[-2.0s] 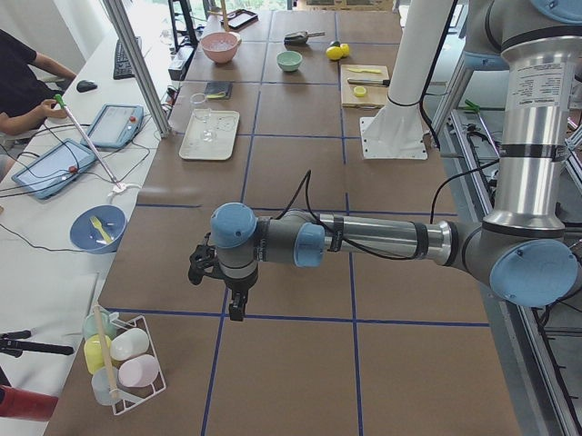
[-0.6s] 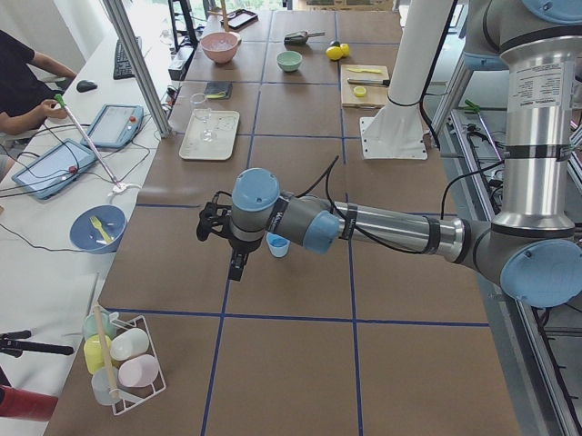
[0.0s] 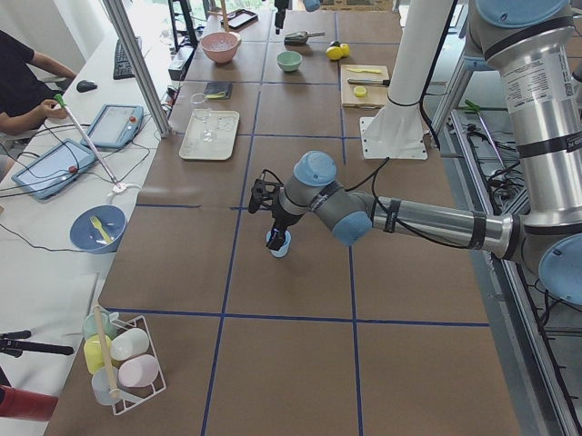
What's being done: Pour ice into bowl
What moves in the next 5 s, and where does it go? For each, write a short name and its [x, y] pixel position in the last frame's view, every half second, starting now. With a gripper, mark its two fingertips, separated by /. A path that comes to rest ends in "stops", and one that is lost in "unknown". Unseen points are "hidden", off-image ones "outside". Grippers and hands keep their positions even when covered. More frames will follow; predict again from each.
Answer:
green bowl: [289, 61] [289, 61] [289, 61] [290, 61] [291, 62] [287, 65] [283, 69] [282, 77] [287, 91] [293, 104] [298, 114]
robot's left gripper: [270, 246]/[275, 219] [280, 243]/[284, 217] [282, 240]/[286, 215] [285, 241]/[289, 216] [285, 241]/[289, 216] [291, 240]/[294, 215] [301, 238]/[303, 214] [298, 252]/[298, 229] [293, 254]/[294, 232] [285, 254]/[286, 233] [283, 259]/[283, 238]
robot's right gripper: [280, 35]/[283, 30] [286, 55]/[288, 48] [291, 56]/[293, 49] [294, 59]/[296, 53] [295, 58]/[295, 58] [295, 57]/[295, 56] [286, 58]/[286, 58] [288, 75]/[289, 74] [292, 88]/[292, 88] [300, 99]/[301, 99] [305, 109]/[305, 108]

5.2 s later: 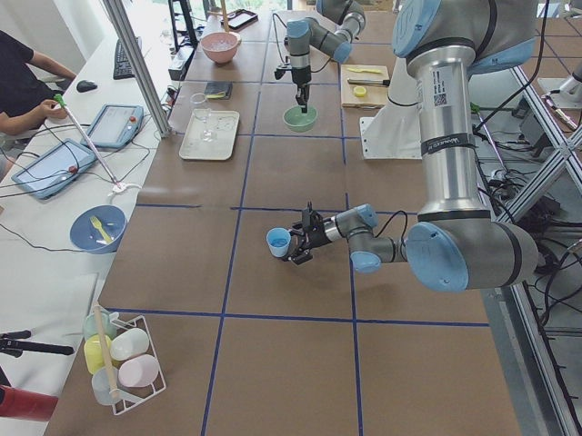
light blue cup: [278, 242] [275, 240] [271, 238] [267, 234] [259, 220] [250, 205] [247, 196] [249, 191] [260, 184] [273, 171] [284, 161]
green bowl: [300, 118] [301, 125] [301, 132] [301, 139] [296, 149] [290, 160] [288, 165] stops
robot's left gripper: [282, 259]/[283, 238] [279, 254]/[280, 233] [272, 255]/[273, 234] [263, 247]/[264, 231] [243, 225]/[247, 212] [240, 214]/[244, 201] [243, 210]/[248, 196] [243, 204]/[248, 191] [255, 198]/[259, 185] [272, 181]/[276, 170] [276, 170]/[279, 163]
robot's right gripper: [306, 112]/[306, 112] [309, 119]/[309, 118] [309, 126]/[309, 126] [307, 132]/[307, 132] [304, 147]/[304, 146] [300, 153]/[300, 153] [287, 153]/[288, 151] [273, 135]/[279, 128] [276, 114]/[282, 108] [279, 109]/[285, 103] [280, 110]/[286, 104]

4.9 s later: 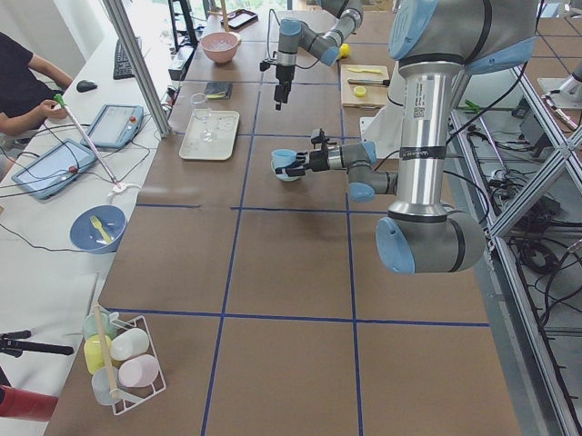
light blue cup: [284, 161] [283, 161] [283, 162] [283, 164] [283, 165] [283, 164] [284, 164] [285, 160] [287, 156] [288, 154] [284, 175]
robot's left gripper: [275, 171]/[278, 163] [275, 166]/[279, 165] [274, 162]/[278, 168] [273, 159]/[277, 171] [274, 157]/[277, 171] [274, 155]/[278, 170] [274, 155]/[278, 171] [275, 152]/[280, 167] [279, 141]/[287, 155] [275, 148]/[286, 158] [272, 173]/[284, 177]

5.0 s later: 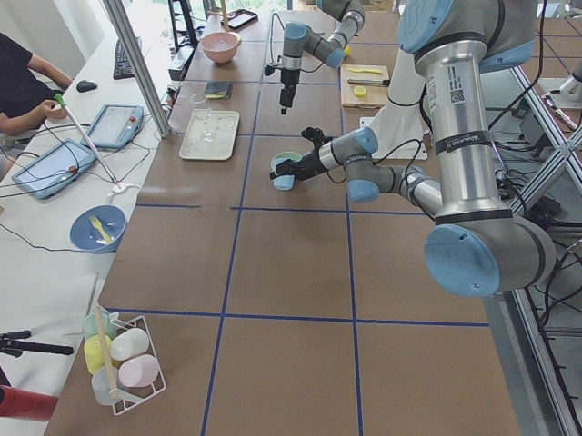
light blue cup: [284, 177] [280, 202] [278, 212] [277, 218] [276, 224] [276, 229] [278, 234] [279, 238] stops
green bowl: [288, 166] [288, 166] [288, 166] [288, 166] [288, 166] [285, 150] [280, 127] [276, 105] [276, 103] [277, 101] [280, 98]
robot's left gripper: [271, 177]/[283, 181] [270, 211]/[281, 204] [272, 227]/[278, 214] [272, 234]/[277, 219] [273, 239]/[277, 223] [270, 246]/[273, 229] [272, 253]/[273, 236] [273, 250]/[275, 233] stops
robot's right gripper: [285, 114]/[291, 108] [289, 126]/[294, 119] [290, 151]/[295, 141] [291, 160]/[296, 149] [292, 162]/[295, 156] [291, 154]/[291, 154] [281, 130]/[281, 129] [282, 101]/[282, 101] [282, 97]/[282, 97] [282, 96]/[283, 96] [287, 92]/[287, 92]

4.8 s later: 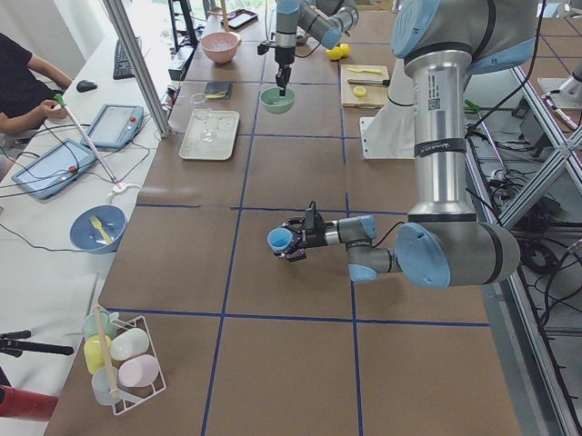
green bowl: [277, 100] [282, 95] [287, 90] [289, 78] [291, 63] [290, 56] stops
robot's left gripper: [274, 253]/[276, 230] [274, 250]/[276, 228] [274, 247]/[276, 226] [271, 233]/[276, 212] [253, 220]/[262, 201] [231, 215]/[245, 200] [205, 215]/[223, 201] [198, 216]/[217, 202] [200, 227]/[219, 212] [206, 246]/[225, 226] [227, 279]/[243, 251]
robot's right gripper: [284, 96]/[284, 95] [290, 87]/[291, 86] [294, 85]/[294, 85] [296, 78]/[297, 78] [295, 59]/[295, 58] [292, 50]/[292, 49] [292, 52]/[293, 51] [297, 49]/[297, 49] [296, 45]/[297, 40] [295, 31]/[293, 22] [297, 18]/[295, 11]

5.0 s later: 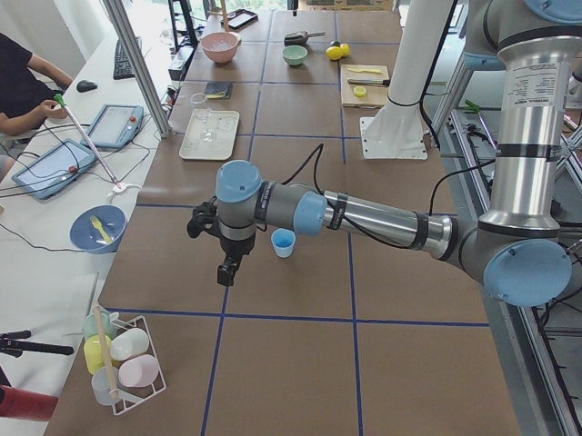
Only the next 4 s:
robot's left gripper: [230, 283]/[245, 255] [248, 305]/[260, 274] [249, 308]/[258, 277] [244, 309]/[252, 278] [243, 308]/[251, 277] [241, 306]/[250, 275] stops
robot's right gripper: [297, 17]/[295, 10] [297, 12]/[296, 6] [294, 5]/outside stops

